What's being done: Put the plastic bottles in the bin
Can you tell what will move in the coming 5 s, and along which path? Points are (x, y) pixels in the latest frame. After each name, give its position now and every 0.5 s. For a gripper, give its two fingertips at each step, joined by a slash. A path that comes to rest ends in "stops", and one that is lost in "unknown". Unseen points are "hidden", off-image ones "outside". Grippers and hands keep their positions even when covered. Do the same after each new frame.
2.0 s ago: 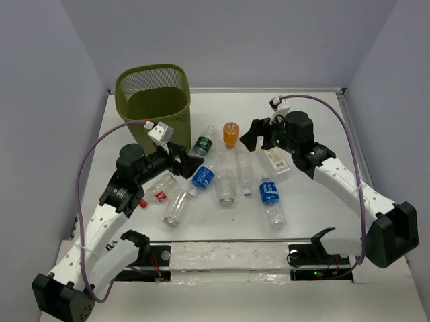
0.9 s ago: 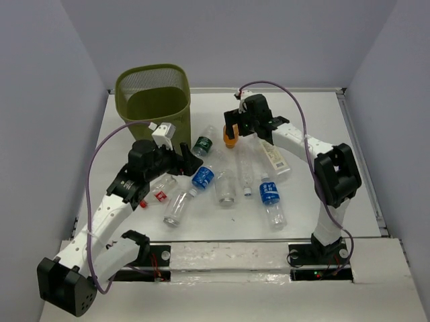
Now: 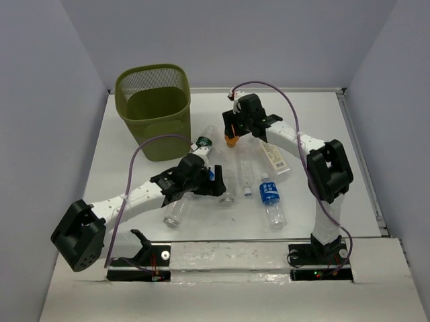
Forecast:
small orange bottle: (231, 134) (237, 113) (240, 115) (227, 97) (178, 79) hidden (159, 127) (156, 128) (152, 130) stops
wide clear plastic jar: (226, 187) (226, 187) (228, 186) (220, 164) (194, 149) (163, 108) hidden (168, 123) (170, 126) stops
slim clear bottle with white cap: (245, 170) (245, 170) (250, 169) (248, 170) (241, 171) (243, 170) (247, 170) (244, 170) (239, 169) (239, 166) (218, 126)
robot's left gripper: (206, 186)/(225, 188) (214, 187)/(233, 189) (223, 186)/(239, 188) (211, 166)/(228, 167) (185, 156)/(203, 156) (155, 119)/(176, 114) (136, 82)/(157, 73) (168, 109)/(193, 108) (186, 174)/(208, 176) (191, 166)/(212, 170) (167, 145)/(191, 149)
robot's right gripper: (225, 132)/(237, 127) (231, 116)/(244, 110) (234, 118)/(248, 111) (224, 100)/(237, 92) (174, 72)/(186, 63) (189, 79)/(202, 73) (228, 138)/(245, 131) (240, 158)/(257, 155) (233, 159)/(250, 156) (234, 155)/(243, 153) (220, 123)/(232, 119)

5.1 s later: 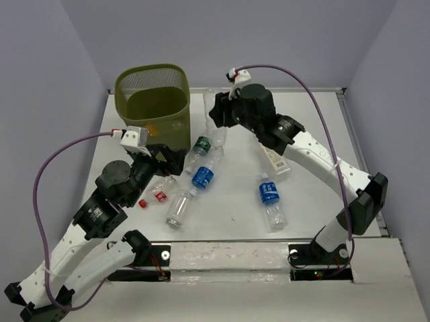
small orange bottle: (151, 130) (151, 130) (151, 130) (151, 130) (151, 130) (151, 130) (151, 130) (151, 130) (151, 130) (160, 127) (160, 127)
slim clear bottle with white cap: (215, 121) (171, 71) (157, 111) (150, 115) (150, 115) (150, 115) (150, 115) (150, 115) (150, 115) (159, 111) (157, 116)
blue-label bottle: (206, 172) (206, 172) (206, 172) (206, 172) (206, 172) (207, 172) (215, 159) (225, 127) (151, 66) (146, 114) hidden
blue-label bottle: (271, 201) (271, 201) (271, 201) (271, 201) (271, 201) (270, 202) (267, 201) (264, 200) (257, 188) (237, 160) (205, 89)
robot's left gripper: (162, 144)/(186, 147) (144, 146)/(168, 144) (173, 146)/(195, 151) (206, 158)/(227, 165) (202, 161)/(223, 167) (204, 163)/(221, 169) (211, 159)/(226, 164) (218, 110)/(235, 113) (135, 57)/(154, 50) (125, 73)/(150, 64) (136, 131)/(159, 127)
robot's right gripper: (213, 111)/(224, 108) (164, 57)/(175, 52) (176, 85)/(191, 77) (237, 146)/(250, 143) (253, 184)/(268, 182) (259, 194)/(277, 195) (262, 194)/(277, 194) (257, 192)/(270, 192) (251, 185)/(262, 185) (231, 155)/(241, 153) (199, 77)/(209, 73)

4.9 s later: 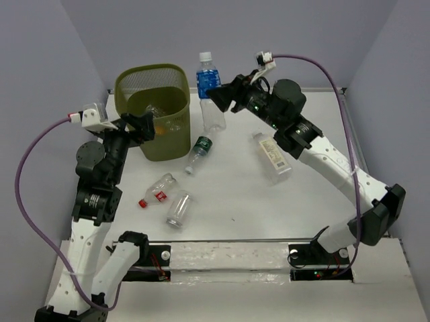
blue-label bottle: (211, 93) (172, 70) (170, 97) (171, 102) (170, 102) (168, 102) (167, 101) (168, 101) hidden (168, 101) (169, 101)
green-label bottle: (201, 149) (201, 149) (201, 149) (201, 149) (201, 149) (204, 150) (208, 147) (215, 125) (190, 107) (140, 101) (143, 84)
clear jar with silver lid: (179, 209) (179, 209) (179, 209) (179, 209) (179, 209) (179, 209) (179, 209) (179, 209) (177, 208) (186, 207) (196, 203)
robot's left gripper: (127, 116)/(152, 111) (154, 164)/(174, 160) (179, 162)/(198, 161) (201, 145)/(223, 147) (205, 134)/(225, 138) (196, 136)/(214, 140) (206, 137)/(218, 140) (212, 109)/(226, 111) (183, 88)/(199, 88) (126, 86)/(142, 80) (132, 67)/(147, 62)
robot's right gripper: (206, 91)/(217, 86) (164, 58)/(175, 54) (178, 85)/(192, 77) (244, 154)/(256, 154) (235, 183)/(245, 182) (216, 204)/(228, 201) (195, 205)/(207, 203) (182, 205)/(195, 206) (175, 202)/(187, 204) (186, 200)/(195, 203) (197, 197)/(206, 195)

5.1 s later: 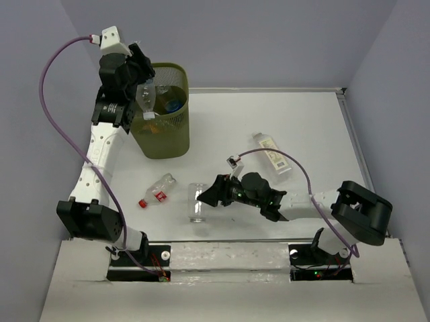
green-label bottle: (144, 82) (151, 99) (155, 107) stops
clear jar with silver lid: (198, 203) (196, 170) (194, 117) (228, 146) (230, 165) (215, 180) (217, 180) (213, 181) (177, 104) (167, 101) (166, 117)
robot's left gripper: (132, 64)/(147, 59) (123, 64)/(147, 56) (123, 83)/(148, 75) (112, 114)/(137, 108) (128, 117)/(153, 114) (132, 117)/(156, 115) (132, 117)/(156, 115) (131, 117)/(156, 115) (123, 121)/(148, 119) (115, 122)/(141, 119) (112, 122)/(138, 118)
robot's right gripper: (198, 196)/(207, 194) (199, 179)/(209, 174) (194, 103)/(206, 98) (163, 63)/(172, 59) (236, 121)/(258, 117) (227, 169)/(239, 155) (210, 185)/(216, 167) (210, 190)/(215, 179) (178, 123)/(188, 108) (144, 89)/(161, 72) (170, 127)/(178, 107)

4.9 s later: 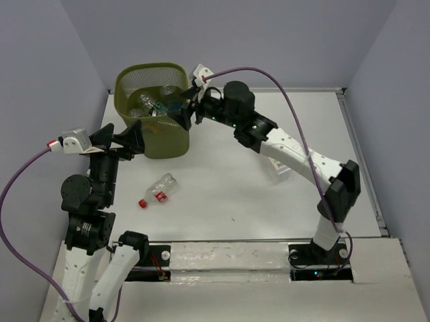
red-capped cola bottle: (159, 191) (159, 191) (159, 193) (162, 196) (163, 197) (171, 200) (175, 126) (165, 101) (155, 106) stops
large square bottle with cream label: (273, 157) (273, 157) (273, 157) (273, 157) (273, 157) (273, 157) (273, 157) hidden (273, 157) (273, 157) (269, 145)
robot's left gripper: (113, 122)/(139, 118) (111, 122)/(137, 118) (113, 122)/(139, 118) (114, 122)/(140, 118) (117, 121)/(142, 117) (117, 121)/(143, 117) (117, 121)/(142, 117) (116, 122)/(141, 118) (129, 125)/(153, 123) (164, 150)/(184, 155) (162, 153)/(183, 159)
robot's right gripper: (166, 115)/(177, 96) (175, 175)/(191, 170) (159, 177)/(174, 178) (155, 178)/(170, 181) (160, 183)/(176, 182) (164, 188)/(171, 187) (169, 121)/(180, 115) (155, 54)/(172, 46) (213, 82)/(236, 72) (265, 144)/(286, 142) (263, 154)/(278, 151)

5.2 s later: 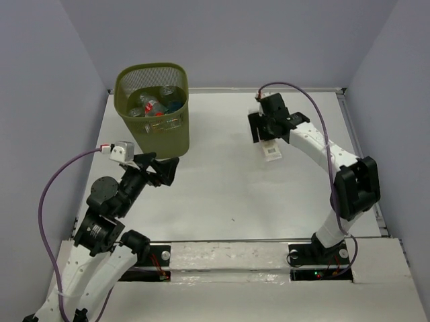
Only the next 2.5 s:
red-capped cola bottle: (153, 107) (152, 107) (142, 100) (147, 101) stops
large square bottle with cream label: (265, 136) (181, 57) (159, 81) (160, 85) stops
robot's left gripper: (156, 152)/(178, 157) (127, 153)/(151, 149) (125, 153)/(149, 148) (124, 152)/(147, 146) (127, 149)/(150, 145) (130, 150)/(151, 146)
robot's right gripper: (253, 137)/(269, 133) (170, 58)/(186, 47) (149, 89)/(164, 75) (156, 76)/(176, 57) (257, 132)/(262, 130) (284, 155)/(304, 156)

